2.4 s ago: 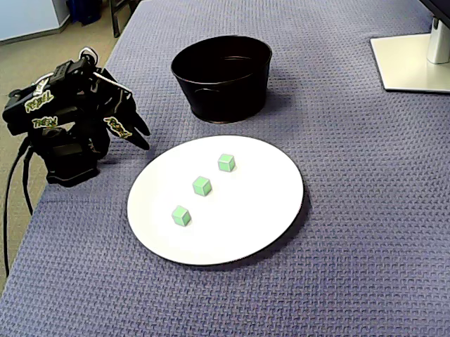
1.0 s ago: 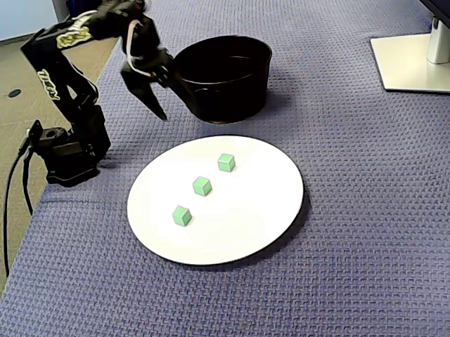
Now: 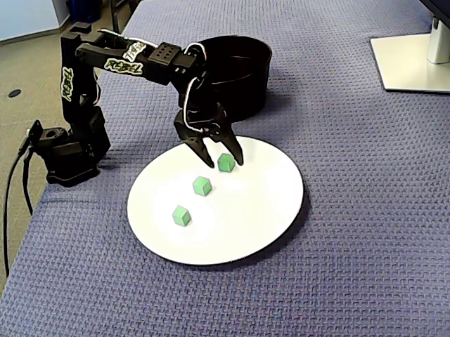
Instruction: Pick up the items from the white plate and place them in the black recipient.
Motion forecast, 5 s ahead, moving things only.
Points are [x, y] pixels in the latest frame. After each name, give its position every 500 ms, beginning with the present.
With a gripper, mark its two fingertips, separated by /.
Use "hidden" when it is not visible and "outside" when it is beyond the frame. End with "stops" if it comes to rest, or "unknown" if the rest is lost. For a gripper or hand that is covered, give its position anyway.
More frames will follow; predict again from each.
small green cube: [226, 163] [226, 163] [221, 125] [214, 63] [206, 57] hidden hidden hidden hidden hidden hidden
gripper: [214, 170]/[229, 172] [214, 171]/[228, 172] [214, 169]/[216, 169] [215, 108]/[217, 107] [201, 54]/[202, 52] [207, 79]/[212, 71] [204, 56]/[221, 38] [171, 142]/[192, 142] [186, 180]/[202, 188] [195, 183]/[207, 188] [195, 183]/[203, 186]

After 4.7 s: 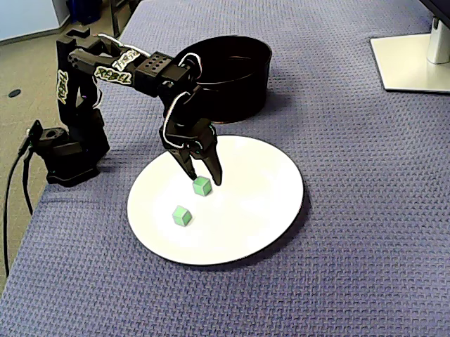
small green cube: [202, 186] [199, 186] [200, 160] [208, 54] [212, 60] hidden hidden hidden hidden hidden hidden
gripper: [195, 183]/[205, 187] [193, 184]/[198, 186] [186, 179]/[188, 180] [201, 40]/[203, 38] [214, 73]/[215, 72] [207, 69]/[212, 60] [164, 100]/[183, 88] [154, 196]/[166, 204] [166, 213]/[178, 221] [171, 214]/[179, 219] [171, 214]/[175, 217]

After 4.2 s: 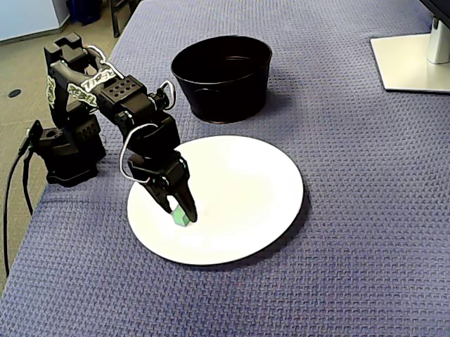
small green cube: [181, 216] [181, 216] [180, 216] [180, 202] [187, 121] [210, 34] hidden hidden hidden hidden hidden
gripper: [169, 216]/[180, 223] [171, 214]/[178, 218] [171, 214]/[173, 216] [171, 214]/[173, 215] [181, 115]/[183, 114] [207, 38]/[209, 36] [212, 73]/[218, 64] [193, 44]/[198, 29] [171, 123]/[177, 109] [148, 159]/[152, 152] [139, 159]/[140, 158]

